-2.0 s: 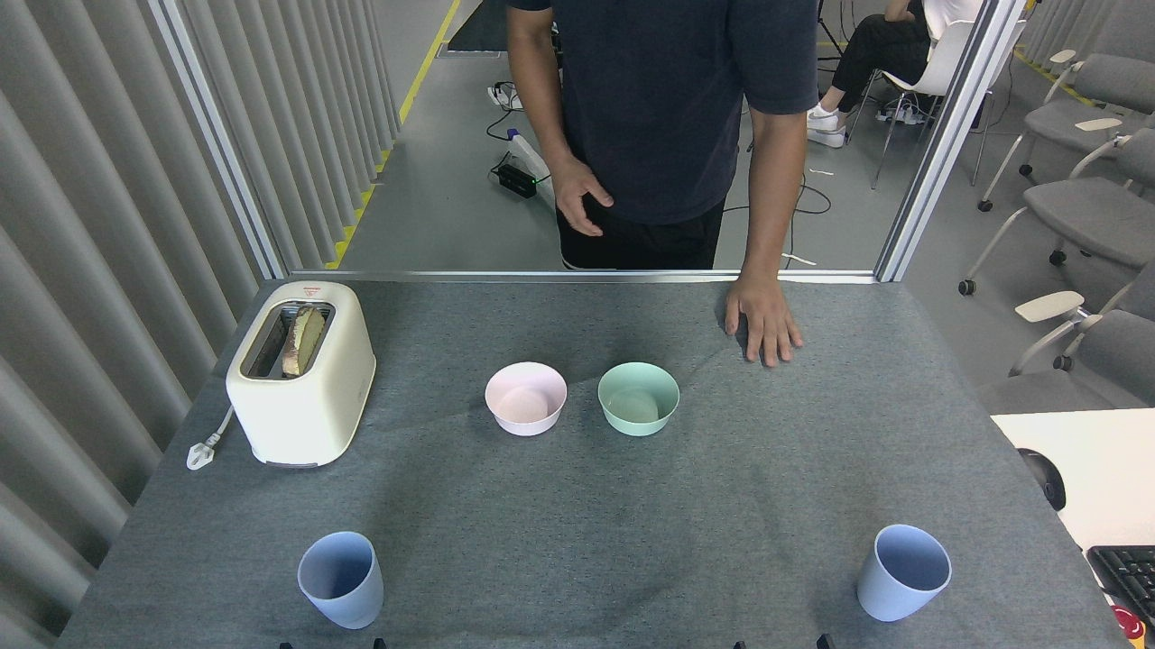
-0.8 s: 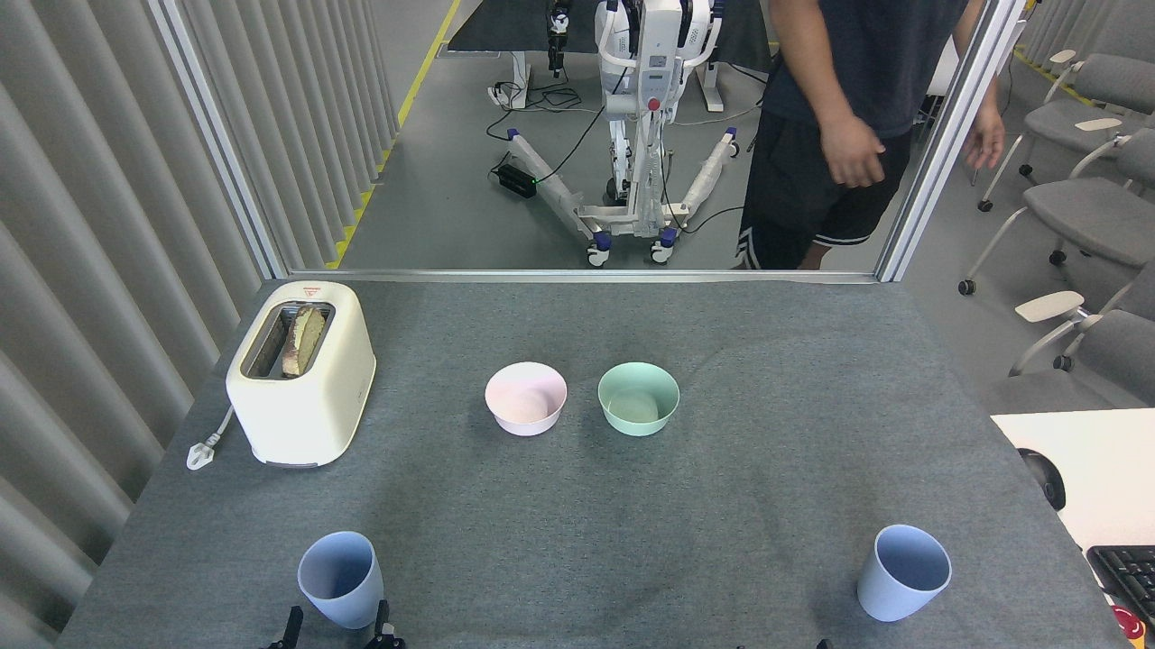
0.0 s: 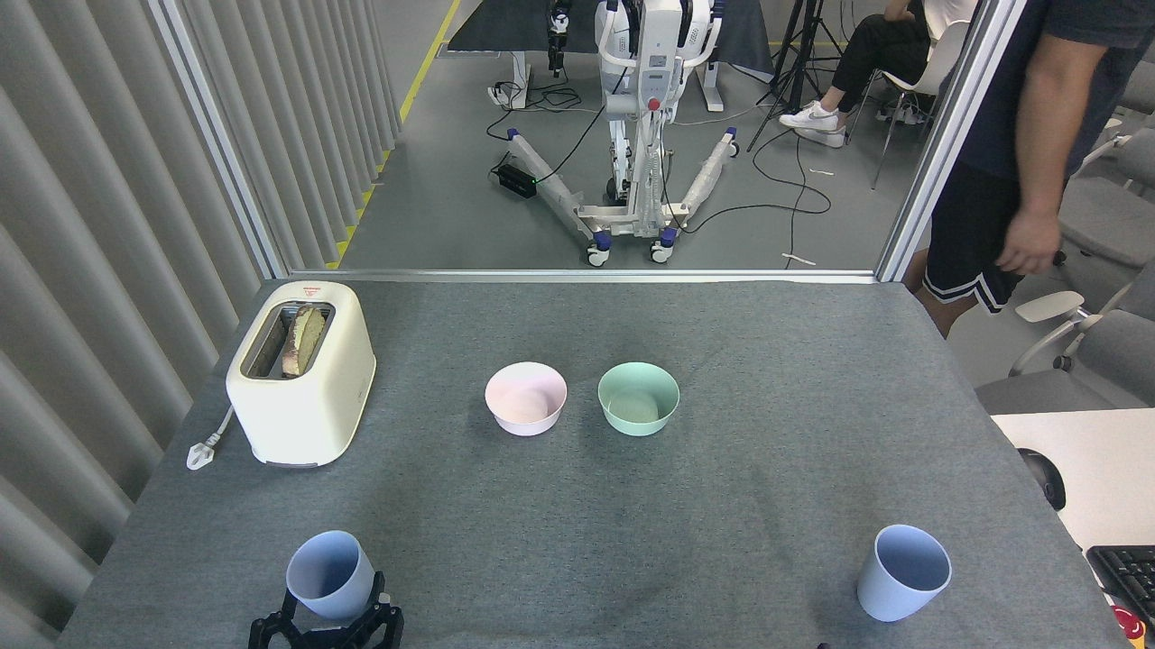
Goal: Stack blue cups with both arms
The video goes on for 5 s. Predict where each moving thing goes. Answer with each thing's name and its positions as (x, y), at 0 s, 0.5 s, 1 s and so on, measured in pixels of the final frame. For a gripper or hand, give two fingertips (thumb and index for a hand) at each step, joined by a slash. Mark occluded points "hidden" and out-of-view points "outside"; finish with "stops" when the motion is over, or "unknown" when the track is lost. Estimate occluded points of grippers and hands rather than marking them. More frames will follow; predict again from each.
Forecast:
blue cup: (330, 575) (325, 572) (388, 564) (538, 573) (574, 574) (583, 588) (584, 597) (579, 597) stops
human hand on the left: (1056, 256)/(1034, 272) (1113, 222)/(1091, 245) (1025, 154)/(999, 171) (995, 123)/(981, 141) (1026, 134)/(1002, 147) (1057, 138)/(1027, 154) (1068, 140)/(1038, 157) (1075, 146)/(1046, 162) (1077, 146)/(1049, 162) (1073, 143)/(1045, 161) (1052, 138)/(1024, 156)
robot's left gripper: (291, 579)/(370, 570) (302, 567)/(356, 561) (388, 552)/(437, 557) (546, 546)/(589, 569) (551, 545)/(599, 568) (559, 563)/(613, 592) (547, 574)/(616, 611) (537, 579)/(607, 613) (482, 622)/outside outside outside
robot's right gripper: (821, 642)/outside (821, 642)/outside (821, 642)/outside (821, 642)/outside (820, 646)/outside (820, 646)/outside (821, 647)/outside (821, 646)/outside (820, 647)/outside outside (916, 632)/(835, 619)

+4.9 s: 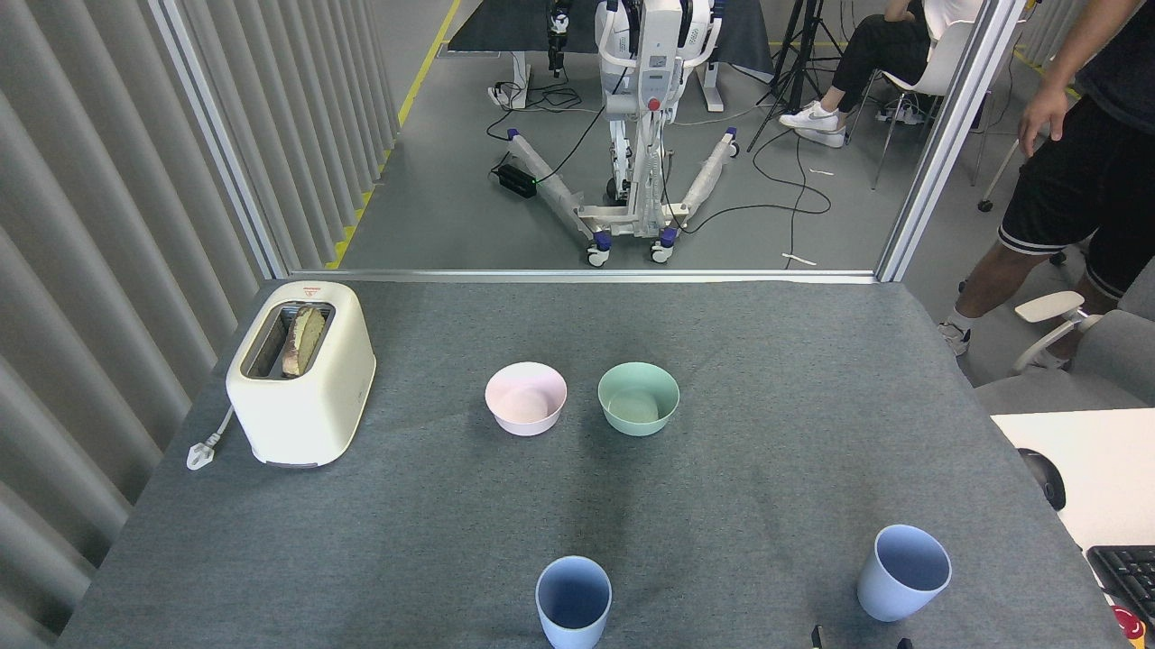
blue cup: (902, 572) (903, 572) (904, 571) (905, 565) (884, 513) (660, 442) (562, 532) (566, 549) (574, 554) (575, 566) (574, 581)
human hand on the left: (1058, 139)/(1029, 157) (1032, 136)/(1003, 154) (1023, 132)/(996, 148) (1026, 143)/(999, 158) (1038, 153)/(1011, 172) (1022, 148)/(998, 162) (1033, 150)/(1007, 168) (1036, 152)/(1009, 170) (1037, 153)/(1010, 171) (1019, 150)/(995, 166) (986, 139)/(966, 156)
robot's right gripper: (907, 636)/(826, 625) (933, 612)/(852, 600) (941, 584)/(861, 574) (920, 567)/(871, 562) (898, 499)/(857, 498) (654, 414)/(616, 428) (574, 524)/(535, 544) (580, 536)/(539, 555) (587, 543)/(546, 562) (616, 551)/(539, 585) (613, 537)/(535, 570)

